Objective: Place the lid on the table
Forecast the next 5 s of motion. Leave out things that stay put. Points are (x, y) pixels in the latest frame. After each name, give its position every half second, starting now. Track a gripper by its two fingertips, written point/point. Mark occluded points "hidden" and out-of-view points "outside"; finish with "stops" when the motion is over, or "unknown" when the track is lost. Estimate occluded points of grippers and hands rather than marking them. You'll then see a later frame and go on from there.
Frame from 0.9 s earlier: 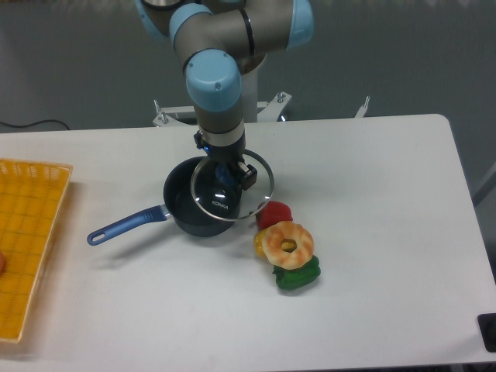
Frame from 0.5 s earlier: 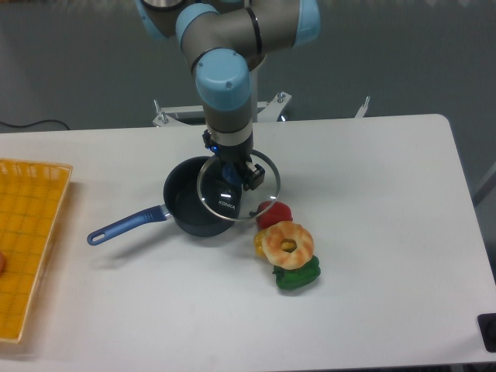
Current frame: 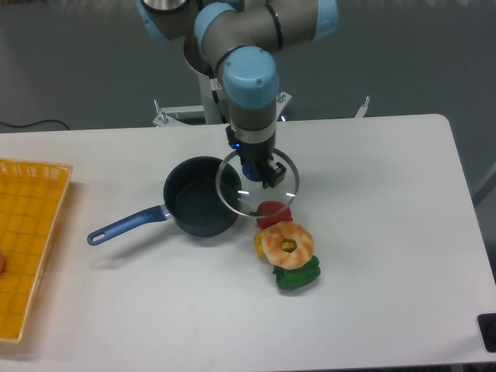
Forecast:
glass lid with blue knob: (257, 183) (288, 180) (315, 182) (329, 193) (343, 204) (353, 215) (353, 221) stops
gripper: (266, 184)/(247, 164) (297, 180)/(277, 160) (327, 182)/(308, 162) (347, 188)/(328, 168) (363, 207)/(343, 187) (365, 217)/(346, 197) (365, 222)/(346, 203) (364, 224)/(345, 205) (363, 224)/(344, 205) stops

